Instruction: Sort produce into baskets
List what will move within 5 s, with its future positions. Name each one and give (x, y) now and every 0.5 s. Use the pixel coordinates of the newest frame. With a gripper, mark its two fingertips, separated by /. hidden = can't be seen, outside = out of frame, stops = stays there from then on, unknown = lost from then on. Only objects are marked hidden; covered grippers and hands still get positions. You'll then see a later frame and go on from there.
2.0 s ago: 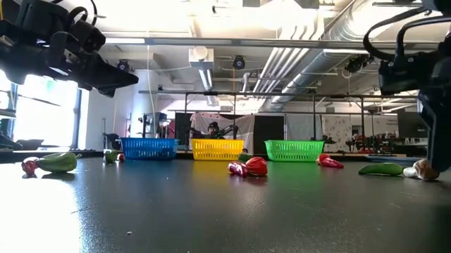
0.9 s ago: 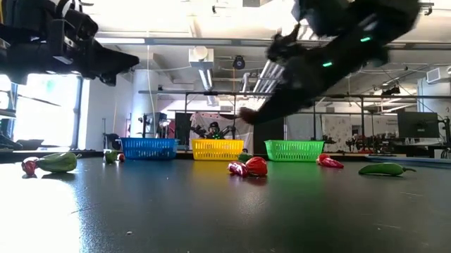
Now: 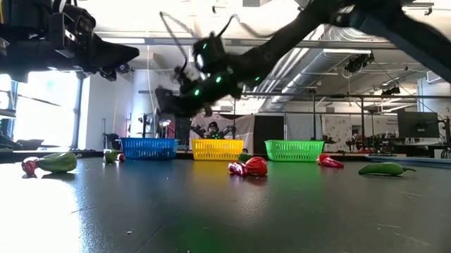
brown mushroom with white stem: (159, 112) (159, 126) (159, 141) (158, 153) stops
red-capped mushroom: (323, 159) (323, 159) (323, 159) (323, 159) (323, 159) (323, 159) (323, 159) (323, 159) (323, 159) (311, 154) (274, 126)
left gripper: (140, 51)/(137, 53) (140, 51)/(137, 53) (140, 51)/(137, 53) (140, 50)/(137, 52) (139, 50)/(137, 52) (139, 50)/(137, 52) (139, 50)/(137, 52) (139, 52)/(137, 54) (139, 54)/(137, 56) (139, 57)/(137, 59) (146, 66)/(144, 68)
right gripper: (162, 115)/(160, 111) (160, 127)/(162, 126) (158, 137)/(164, 137) (158, 135)/(169, 135) (162, 132)/(178, 133) (188, 130)/(201, 130) (214, 128)/(223, 128) (270, 138)/(278, 139) (319, 151)/(328, 152) (307, 155)/(318, 154) (274, 128)/(277, 127)

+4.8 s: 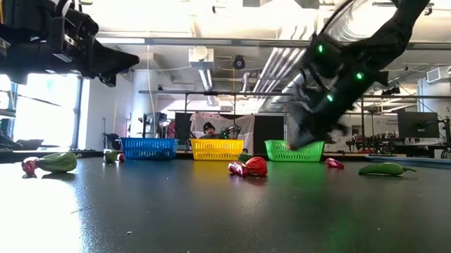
red-capped mushroom: (292, 145) (247, 96) (241, 99) (239, 92) (236, 79) (230, 71) (214, 87) (178, 113) (156, 141) (153, 153) (153, 153)
left gripper: (140, 59)/(137, 61) (155, 76)/(153, 77) (199, 74)/(197, 72) (225, 89)/(226, 84) (226, 79)/(226, 74) (227, 77)/(226, 70) (212, 90)/(211, 85) (176, 114)/(177, 111) (156, 125)/(159, 123) (146, 118)/(149, 115) (131, 104)/(134, 100)
right gripper: (290, 145)/(296, 148) (249, 102)/(249, 95) (243, 106)/(244, 99) (240, 98)/(243, 91) (236, 85)/(239, 78) (229, 79)/(234, 71) (235, 98)/(236, 89) (239, 107)/(236, 99) (243, 106)/(241, 101) (246, 107)/(245, 104) (247, 111)/(246, 109)

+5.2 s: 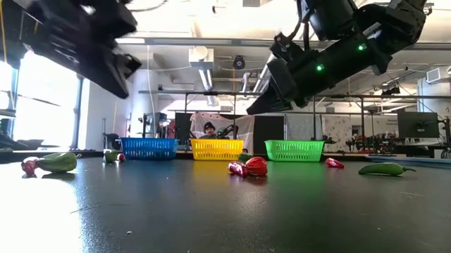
red-capped mushroom: (256, 167) (256, 167) (256, 167) (254, 167) (235, 131) (207, 91) (197, 72) (195, 70) (187, 100) (147, 126) (145, 138)
left gripper: (125, 98)/(128, 95) (158, 98)/(162, 94) (171, 96)/(176, 92) (171, 97)/(175, 92) (185, 101)/(189, 96) (186, 93)/(194, 81) (188, 82)/(194, 65) (190, 78)/(189, 65) (178, 103)/(181, 96) (142, 126)/(146, 125) (146, 117)/(147, 116)
right gripper: (247, 112)/(247, 110) (251, 119)/(250, 117) (258, 144)/(255, 139) (260, 167)/(257, 161) (240, 135)/(240, 128) (213, 94)/(213, 88) (202, 75)/(205, 70) (202, 73)/(204, 67) (218, 118)/(219, 105) (225, 124)/(221, 115) (232, 128)/(234, 126)

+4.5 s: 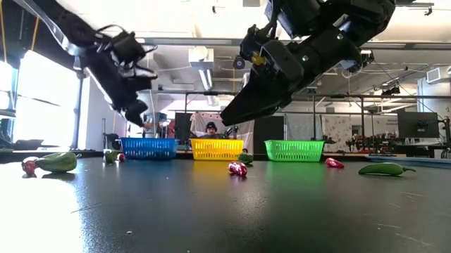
red-capped mushroom: (147, 126) (145, 138) (144, 149) (144, 153) stops
shiny red chili pepper: (237, 169) (237, 169) (237, 169) (239, 168) (242, 168) (252, 159) (276, 138) (290, 135) (290, 151) (290, 156) (290, 156)
left gripper: (142, 126)/(146, 125) (146, 117)/(147, 116) (149, 108)/(149, 107) (150, 90)/(149, 89) (149, 67)/(148, 66) (149, 53)/(147, 52) stops
right gripper: (225, 124)/(221, 115) (232, 128)/(234, 126) (239, 132)/(248, 136) (239, 143)/(252, 148) (233, 158)/(249, 160) (240, 159)/(256, 159) (267, 139)/(277, 138) (283, 136)/(290, 134) (283, 142)/(294, 142) (284, 127)/(292, 127) (300, 127)/(306, 126)

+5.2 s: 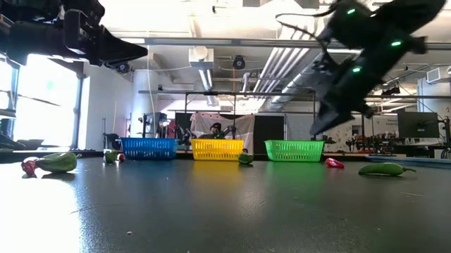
green jalapeno pepper: (384, 169) (384, 169) (384, 169) (352, 157) (321, 145) (289, 134) (289, 142) (289, 150) (290, 155) stops
left gripper: (148, 51)/(147, 51) (148, 52)/(147, 52) (148, 53)/(147, 53) (148, 55)/(146, 54) (148, 57)/(146, 56) (147, 58)/(146, 57) (147, 60)/(146, 59) (147, 62)/(146, 60) (147, 63)/(146, 62) stops
right gripper: (311, 134)/(316, 134) (345, 145)/(351, 146) (378, 157)/(386, 158) (348, 150)/(355, 151) (318, 143)/(324, 144) (288, 136)/(293, 136) (285, 126)/(290, 127) (282, 116)/(287, 117) (296, 121)/(302, 123) (327, 147)/(334, 148) (319, 158)/(331, 157)

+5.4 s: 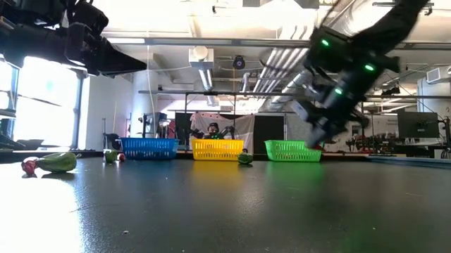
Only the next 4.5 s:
shiny red chili pepper: (316, 148) (290, 131) (292, 145) (292, 154) stops
shiny red chili pepper: (121, 157) (121, 157) (121, 157) (121, 157) (122, 157) (124, 157) (127, 157) (128, 157) (130, 157) (156, 151)
left gripper: (147, 67)/(146, 65) (147, 67)/(146, 66) (147, 73)/(146, 71) (146, 88)/(146, 86) (142, 112)/(146, 110) (137, 129)/(144, 128) (132, 146)/(142, 145) (129, 157)/(140, 156) (129, 158)/(139, 156) (159, 151)/(164, 148)
right gripper: (307, 145)/(313, 147) (283, 130)/(289, 130) (284, 137)/(290, 137) (283, 134)/(288, 134) (281, 119)/(284, 121) (282, 113)/(285, 115) (283, 108)/(286, 109) (283, 104)/(286, 105) stops

